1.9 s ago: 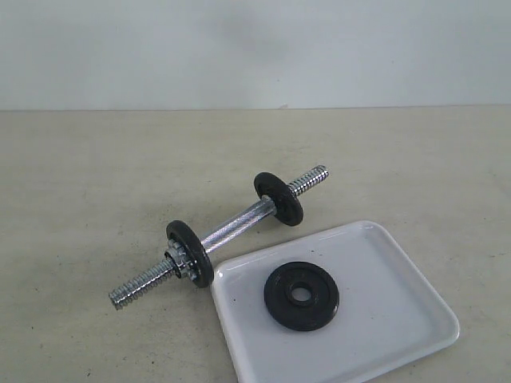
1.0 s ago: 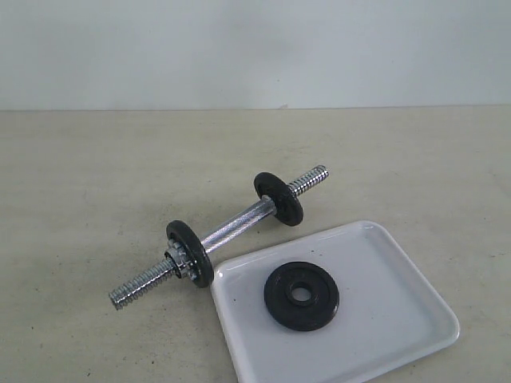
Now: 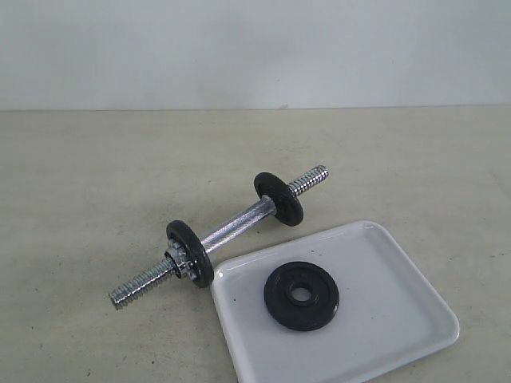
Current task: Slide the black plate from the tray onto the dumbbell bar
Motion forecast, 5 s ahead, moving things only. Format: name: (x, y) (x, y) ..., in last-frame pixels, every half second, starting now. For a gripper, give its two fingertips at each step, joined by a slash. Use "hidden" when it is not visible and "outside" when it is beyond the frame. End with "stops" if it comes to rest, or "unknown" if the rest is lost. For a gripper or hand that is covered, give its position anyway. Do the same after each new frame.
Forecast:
robot's left gripper: outside outside (11, 181)/(15, 181) (12, 196)/(16, 197) (12, 196)/(16, 197) (16, 198)/(19, 198) (18, 198)/(21, 199) (19, 199)/(22, 199) (22, 200)/(25, 201) stops

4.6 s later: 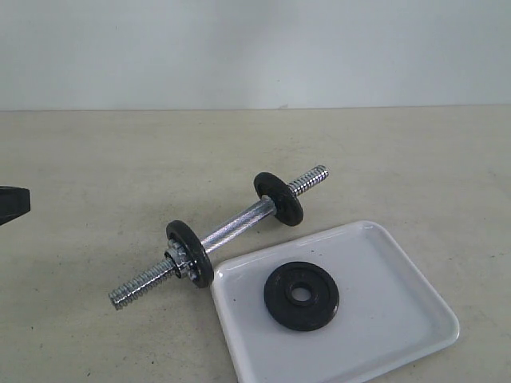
robot's left gripper: (22, 198)/(25, 198) (23, 198)/(26, 199) (23, 192)/(26, 193) (23, 190)/(26, 191) (25, 191)/(28, 192) stops
robot's right gripper: outside outside outside outside outside outside outside (410, 199)/(410, 199) (389, 217)/(389, 217) (458, 166)/(458, 166) outside

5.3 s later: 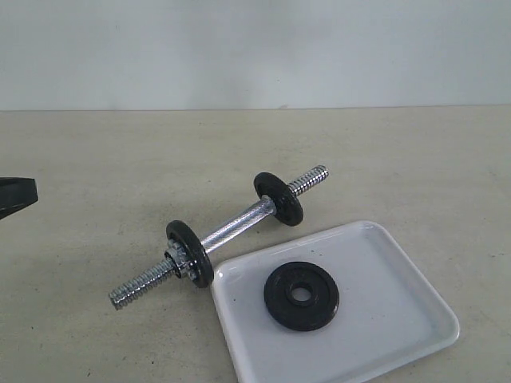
robot's left gripper: (29, 188)/(32, 188) (33, 189)/(36, 189) (23, 207)/(51, 216) (2, 200)/(48, 210) outside/(43, 196) outside/(34, 163) outside/(25, 176) outside outside/(33, 161) (126, 143)/(161, 168) (225, 178)/(253, 208)
robot's right gripper: outside (462, 275)/(487, 272) (418, 254)/(470, 257) (412, 236)/(462, 244) (405, 229)/(455, 240) (403, 229)/(452, 236) (403, 231)/(452, 234) (405, 230)/(453, 232) (406, 226)/(455, 229) (407, 221)/(456, 224) (409, 216)/(458, 218)

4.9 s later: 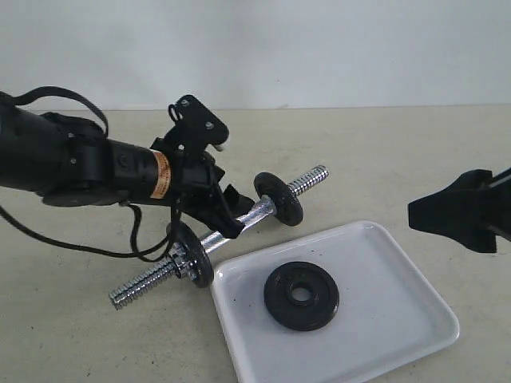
chrome dumbbell bar with black plates: (229, 231) (223, 224) (223, 223) (211, 213) (170, 218) (145, 227) (141, 236) (146, 251) (142, 253) stops
robot's left gripper: (226, 178)/(253, 207) (218, 174)/(249, 201) (229, 210)/(254, 242) (228, 210)/(244, 233) (197, 218)/(202, 234) (144, 240)/(149, 257) (145, 248)/(150, 265) (156, 258)/(164, 273) (147, 266)/(155, 281) (156, 248)/(174, 276) (174, 246)/(188, 264)
robot's right gripper: (409, 216)/(458, 218) (409, 216)/(458, 218) (409, 216)/(458, 218) (409, 217)/(458, 218) (409, 217)/(458, 218) (412, 233)/(461, 233) (414, 237)/(464, 238) stops

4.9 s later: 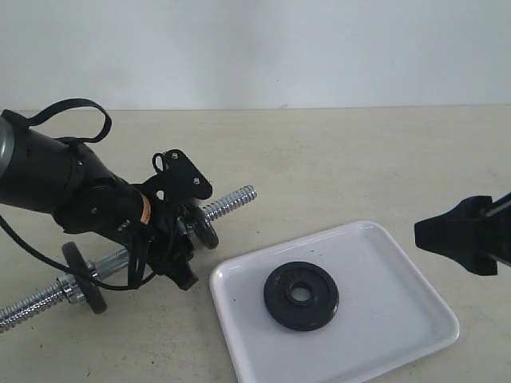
chrome dumbbell bar with black plates: (139, 251) (141, 251) (122, 271) (103, 292) (95, 295) (102, 295) (112, 293) (114, 283) stops
robot's left gripper: (171, 240)/(190, 267) (173, 251)/(182, 266) (173, 247)/(183, 261) (140, 280)/(150, 296) (142, 271)/(152, 287) (145, 265)/(156, 280) (165, 270)/(176, 286) (158, 245)/(170, 261) stops
robot's right gripper: (415, 235)/(465, 234) (416, 234)/(466, 234) (415, 231)/(464, 231) (412, 228)/(461, 228) (395, 209)/(441, 205) (379, 188)/(422, 180) (355, 154)/(390, 152) (346, 136)/(377, 135) (343, 115)/(376, 106) (352, 142)/(389, 128) (288, 240)/(324, 216)

